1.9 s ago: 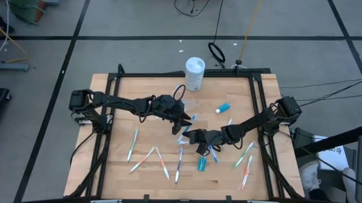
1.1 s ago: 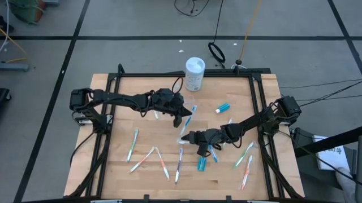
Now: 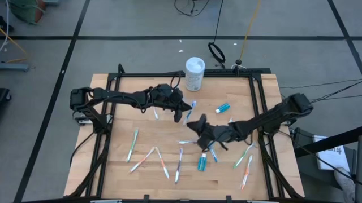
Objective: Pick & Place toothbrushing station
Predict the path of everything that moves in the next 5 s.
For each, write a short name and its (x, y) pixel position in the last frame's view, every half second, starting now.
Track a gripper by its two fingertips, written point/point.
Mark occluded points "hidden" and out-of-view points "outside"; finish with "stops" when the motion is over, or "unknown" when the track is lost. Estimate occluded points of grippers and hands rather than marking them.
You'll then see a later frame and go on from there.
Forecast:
blue and white toothbrush: (189, 113) (190, 118) (189, 117) (190, 118) (191, 118) (191, 105) (191, 93) (187, 90) (187, 93) (187, 98) (191, 100)
robot's left gripper: (192, 108)/(192, 108) (192, 113)/(193, 114) (192, 111)/(192, 111) (193, 110)/(193, 110) (193, 108)/(193, 108) (192, 98)/(192, 98) (191, 85)/(191, 85) (188, 77)/(188, 77) (186, 85)/(186, 85) (185, 87)/(188, 91) (180, 92)/(184, 98)
robot's right gripper: (188, 125)/(188, 124) (201, 102)/(201, 102) (196, 104)/(196, 104) (195, 103)/(195, 103) (196, 103)/(196, 103) (198, 99)/(198, 99) (202, 96)/(202, 96) stops

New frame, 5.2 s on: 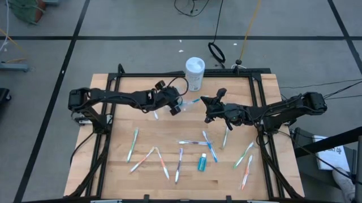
pink and white toothbrush: (154, 107) hidden hidden (154, 107) (156, 109) (160, 114) (164, 111) (169, 103) (171, 98) (170, 97) (168, 96)
robot's left gripper: (175, 91)/(178, 97) (154, 101)/(156, 107) (158, 111)/(156, 115) (158, 113)/(156, 116) (158, 113)/(156, 116) (160, 121)/(160, 121) (179, 113)/(179, 114) (179, 96)/(179, 96) (175, 94)/(175, 94) (168, 92)/(168, 93) (166, 98)/(167, 98)

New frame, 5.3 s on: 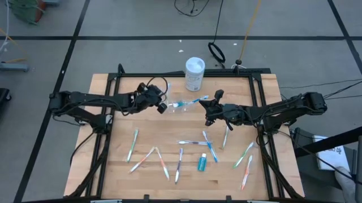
robot's right gripper: (200, 101)/(200, 101) (200, 100)/(200, 100) (207, 105)/(209, 101) (210, 116)/(211, 111) (216, 114)/(216, 109) (218, 111)/(218, 108) (215, 112)/(215, 110) (210, 112)/(210, 110) (210, 115)/(210, 111) (211, 114)/(211, 110) (209, 109)/(209, 105)

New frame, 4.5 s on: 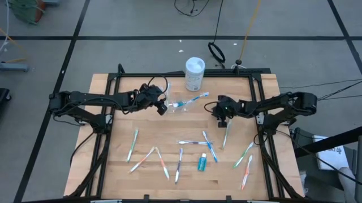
teal tube with white cap: hidden hidden (224, 109) (224, 109) (222, 109) (219, 110) (218, 111) (203, 119) (188, 135) (181, 133) (181, 133)
robot's left gripper: (161, 93)/(166, 98) (161, 93)/(166, 98) (162, 94)/(167, 100) (164, 94)/(169, 100) (164, 94)/(169, 100) (164, 94)/(169, 100) (164, 94)/(168, 100) (168, 100)/(170, 107) (176, 115)/(177, 122) (176, 122)/(178, 128) (181, 123)/(183, 129)
robot's right gripper: (211, 114)/(211, 110) (209, 109)/(209, 105) (219, 110)/(221, 107) (225, 117)/(228, 115) (223, 112)/(226, 110) (221, 114)/(224, 112) (220, 116)/(222, 114) (207, 122)/(208, 119) (193, 133)/(192, 130) (185, 129)/(184, 127) (186, 129)/(184, 126)

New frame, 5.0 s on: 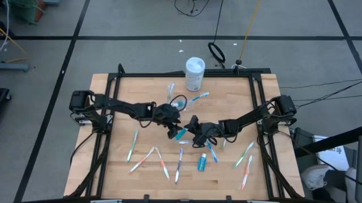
teal tube with white cap: (181, 133) (180, 131) (179, 125) (180, 121) (182, 116) (183, 111) (184, 108) (184, 104) (184, 101) (185, 99) (188, 105)
robot's left gripper: (181, 123)/(183, 129) (183, 123)/(185, 130) (181, 122)/(183, 128) (182, 121)/(183, 124) (185, 115)/(186, 119) (185, 111)/(186, 114) (185, 109)/(186, 112) (187, 99)/(188, 102) (185, 92)/(187, 95) (188, 98)/(190, 102) (191, 104)/(192, 107)
robot's right gripper: (186, 129)/(184, 126) (184, 128)/(183, 126) (185, 123)/(184, 121) (184, 123)/(184, 121) (187, 118)/(187, 115) (190, 113)/(190, 110) (192, 109)/(192, 106) (199, 102)/(199, 100) (194, 105)/(195, 102) stops

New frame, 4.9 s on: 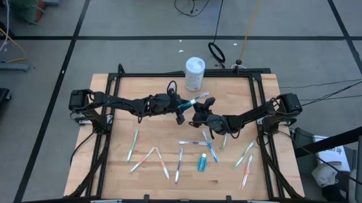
pink and white toothbrush: (169, 96) (169, 96) (169, 96) (169, 95) (169, 95) (170, 90) (171, 89) stops
green and white toothbrush: (171, 95) (171, 95) (171, 95) (171, 95) (171, 95) (172, 91) (173, 90) (173, 89) (172, 86) stops
teal tube with white cap: (188, 104) (188, 105) (185, 110) (182, 115) (180, 116) (180, 116) (181, 116) (181, 115) (182, 112) stops
clear plastic holder: (179, 104) (179, 104) (179, 104) (179, 104) (179, 104) (180, 102) (181, 101) (181, 100) (181, 98) stops
small teal tube: hidden hidden hidden (178, 104) (178, 104) (178, 101) (179, 100) (179, 100) (179, 97) stops
robot's left gripper: (190, 103)/(191, 106) (190, 104)/(191, 108) (190, 104)/(191, 109) (187, 109)/(187, 109) (174, 120)/(175, 126) (170, 110)/(172, 115) (175, 113)/(175, 118) (179, 115)/(181, 120) (176, 115)/(179, 119) (176, 117)/(178, 120) (177, 116)/(180, 122)
robot's right gripper: (193, 102)/(193, 101) (191, 104)/(191, 104) (191, 104)/(191, 104) (192, 104)/(192, 104) (187, 116)/(187, 116) (189, 113)/(189, 113) stops

